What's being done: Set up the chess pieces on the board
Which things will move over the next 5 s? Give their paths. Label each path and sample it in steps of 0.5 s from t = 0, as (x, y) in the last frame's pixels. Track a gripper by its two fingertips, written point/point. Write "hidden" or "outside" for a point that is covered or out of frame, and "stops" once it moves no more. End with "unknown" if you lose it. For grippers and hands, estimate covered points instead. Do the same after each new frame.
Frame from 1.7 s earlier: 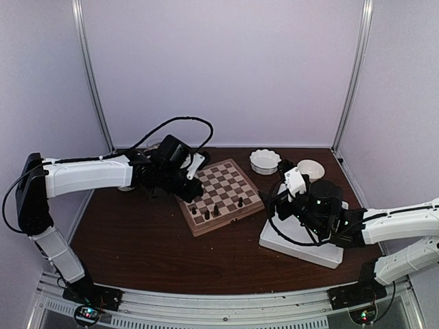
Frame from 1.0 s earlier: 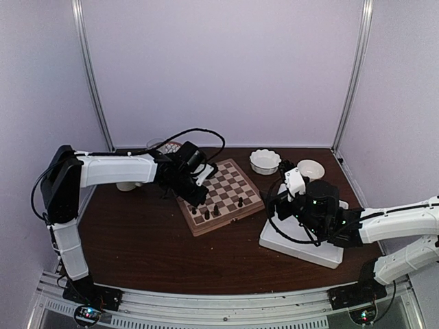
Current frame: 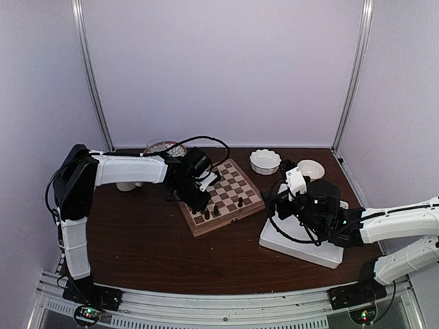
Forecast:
robot's left gripper: (203, 206)/(204, 207) (202, 206)/(205, 208) (202, 203)/(206, 206) (182, 184)/(189, 189) (164, 197)/(174, 204) (166, 195)/(176, 202) stops
robot's right gripper: (261, 192)/(288, 179) (261, 192)/(288, 179) (262, 192)/(288, 180) (294, 177)/(311, 175) (324, 189)/(339, 193) (329, 207)/(342, 211) (329, 209)/(340, 214) (330, 209)/(338, 213) (331, 211)/(336, 213) (332, 212)/(335, 213) (333, 198)/(335, 199)

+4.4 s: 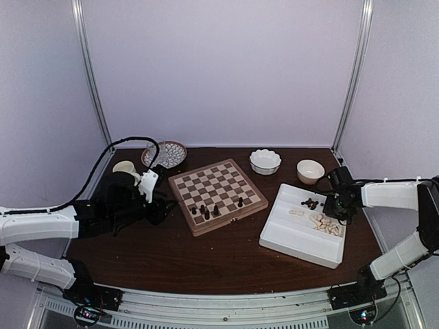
tall dark chess piece: hidden hidden hidden hidden (296, 201) (252, 210) (216, 218) (211, 215) (211, 214) (213, 217) (215, 218)
robot's left gripper: (167, 196)/(177, 202) (168, 196)/(178, 203) (171, 199)/(180, 206) (172, 198)/(181, 205) (182, 201)/(190, 209) (196, 209)/(201, 219) (209, 221)/(212, 233) (211, 225)/(211, 227) (211, 225)/(212, 227) (214, 229)/(215, 232) (216, 230)/(217, 233)
robot's right gripper: (332, 212)/(335, 213) (334, 200)/(336, 201) (329, 198)/(331, 199) (326, 190)/(328, 191) (302, 185)/(304, 186) (253, 201)/(254, 201) (217, 210)/(219, 210) (211, 208)/(213, 207) (212, 205)/(225, 199) (214, 216)/(224, 209) (217, 215)/(219, 214)

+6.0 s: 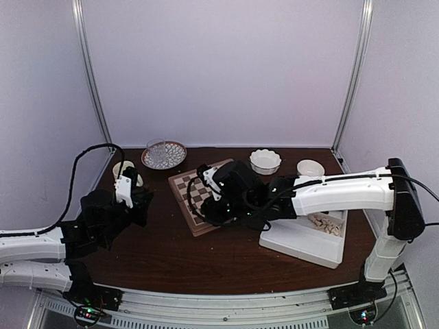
robot's left gripper: (149, 192)/(152, 193) (146, 190)/(149, 190) (146, 190)/(149, 191) (146, 190)/(148, 190) (146, 190)/(149, 191) (147, 190)/(149, 191) (179, 204)/(181, 206) (209, 218)/(209, 220) (211, 226)/(212, 228) (213, 228)/(214, 231) (208, 219)/(214, 237)
robot's right gripper: (203, 208)/(206, 206) (194, 211)/(196, 210) (195, 212)/(198, 211) (197, 216)/(200, 214) (195, 215)/(201, 212) (192, 205)/(198, 202) (208, 208)/(219, 198) (213, 213)/(225, 206) (210, 220)/(221, 216) (206, 222)/(213, 220) (224, 221)/(227, 220)

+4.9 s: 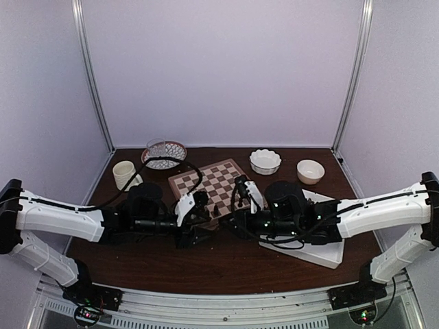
small dark chess piece: (215, 225) (214, 211) (203, 216) (198, 218) (197, 219) (198, 219) (207, 218) (217, 219) (226, 227) (231, 230) hidden
robot's left gripper: (211, 220)/(216, 235) (204, 216)/(209, 234) (196, 213)/(199, 229) (196, 217)/(197, 224) (195, 216)/(197, 224) (196, 219)/(197, 222) (202, 219)/(202, 221) (211, 221)/(212, 224) (221, 229)/(222, 231) (225, 235)/(226, 237) (227, 235)/(228, 237)
robot's right gripper: (220, 222)/(223, 221) (221, 205)/(222, 205) (206, 214)/(207, 213) (203, 212)/(204, 212) (203, 213)/(205, 213) (204, 213)/(205, 213) (227, 197)/(245, 184) (251, 216)/(262, 186) (233, 242)/(234, 221) (230, 242)/(230, 230) (229, 237)/(230, 230)

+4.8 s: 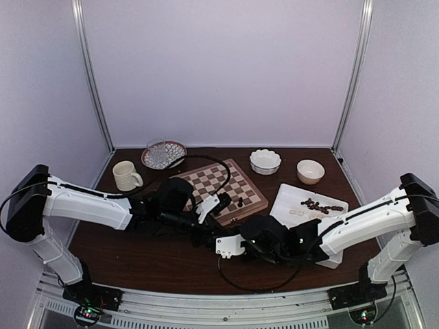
small dark chess piece: hidden hidden hidden hidden hidden hidden (228, 201) (221, 206) (206, 215) hidden hidden
robot's left gripper: (227, 235)/(228, 236) (227, 235)/(227, 237) (225, 234)/(227, 238) (214, 222)/(218, 230) (184, 204)/(192, 212) (165, 195)/(175, 202) (167, 196)/(177, 203) (175, 202)/(187, 212) (194, 208)/(200, 218) (201, 213)/(206, 221) (204, 218)/(208, 224)
robot's right gripper: (230, 237)/(230, 229) (230, 236)/(230, 232) (229, 236)/(229, 232) (235, 226)/(235, 223) (242, 206)/(244, 203) (231, 209)/(233, 207) (227, 204)/(229, 203) (221, 208)/(223, 207) (209, 220)/(210, 217) (207, 225)/(208, 222) (206, 229)/(207, 226)

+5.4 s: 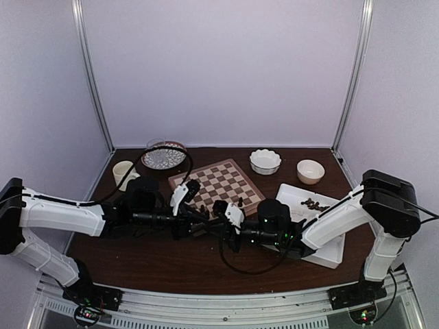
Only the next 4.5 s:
small dark chess piece: hidden hidden (209, 221) (219, 214) (231, 205) stops
robot's left gripper: (206, 219)/(209, 224) (207, 220)/(209, 222) (205, 219)/(206, 221) (220, 201)/(222, 202) (232, 199)/(234, 200) (230, 195)/(232, 197) (232, 199)/(233, 200) stops
robot's right gripper: (205, 229)/(207, 226) (205, 231)/(208, 224) (210, 225)/(219, 209) (249, 187)/(264, 179) (261, 181)/(287, 176) stops

